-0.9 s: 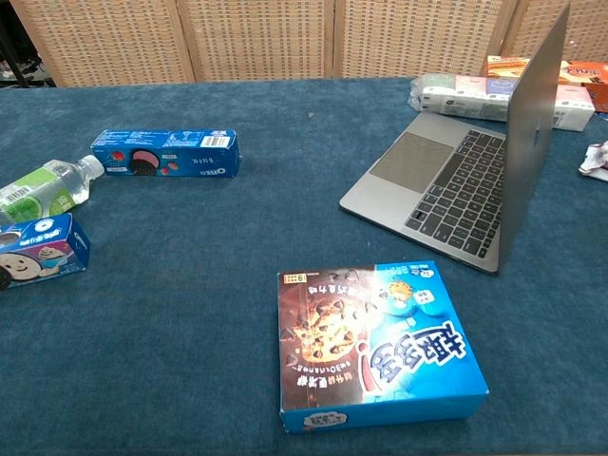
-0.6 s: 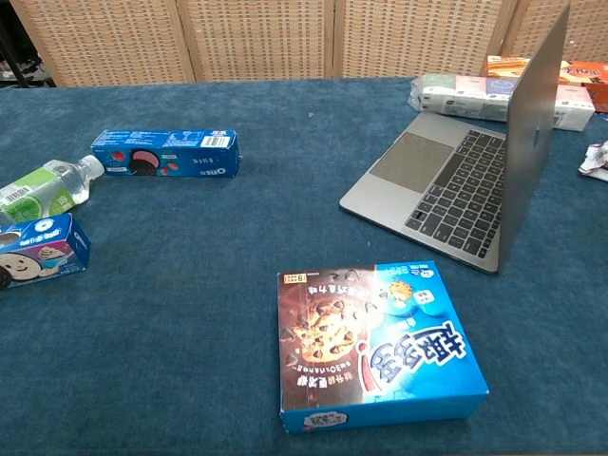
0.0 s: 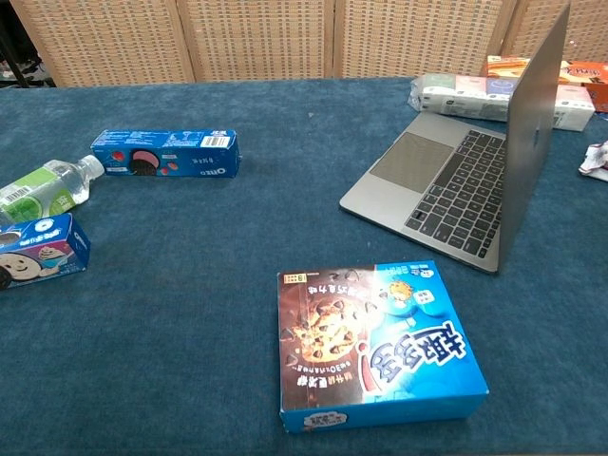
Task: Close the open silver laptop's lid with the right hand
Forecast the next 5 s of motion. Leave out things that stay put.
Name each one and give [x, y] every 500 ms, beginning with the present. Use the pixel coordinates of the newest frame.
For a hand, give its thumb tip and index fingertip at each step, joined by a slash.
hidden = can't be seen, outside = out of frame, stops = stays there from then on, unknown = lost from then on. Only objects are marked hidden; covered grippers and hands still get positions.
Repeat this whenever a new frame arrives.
silver laptop: [472, 168] [472, 168] [472, 168] [472, 168] [472, 168] [470, 166] [466, 161] [462, 159] [458, 159] [451, 167] [447, 172]
right robot hand: outside outside [606, 152]/[588, 16] [604, 182]/[541, 47] [583, 198]/[516, 64] [559, 210]/[488, 76] [525, 225]/[447, 95] [493, 232]/[412, 109] [467, 239]/[388, 125] [437, 252]/[362, 150] [419, 259]/[348, 165]

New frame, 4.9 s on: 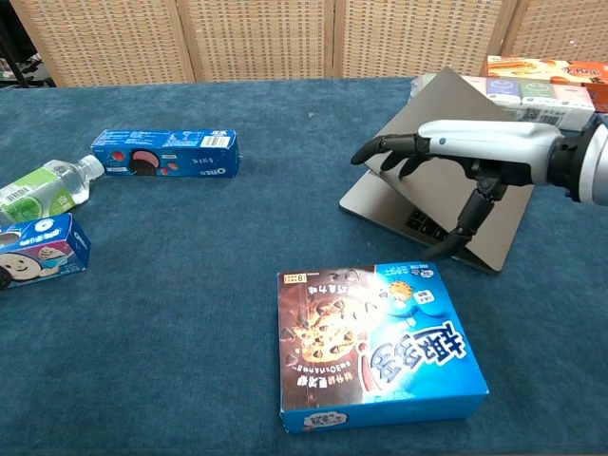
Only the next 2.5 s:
silver laptop: [447, 171] [445, 177] [445, 181] [446, 184] stops
right robot hand: [422, 257]/[351, 162] [406, 265]/[339, 174] [382, 262]/[320, 177] [372, 266]/[314, 185] [371, 269]/[313, 193] [391, 213]/[327, 127]

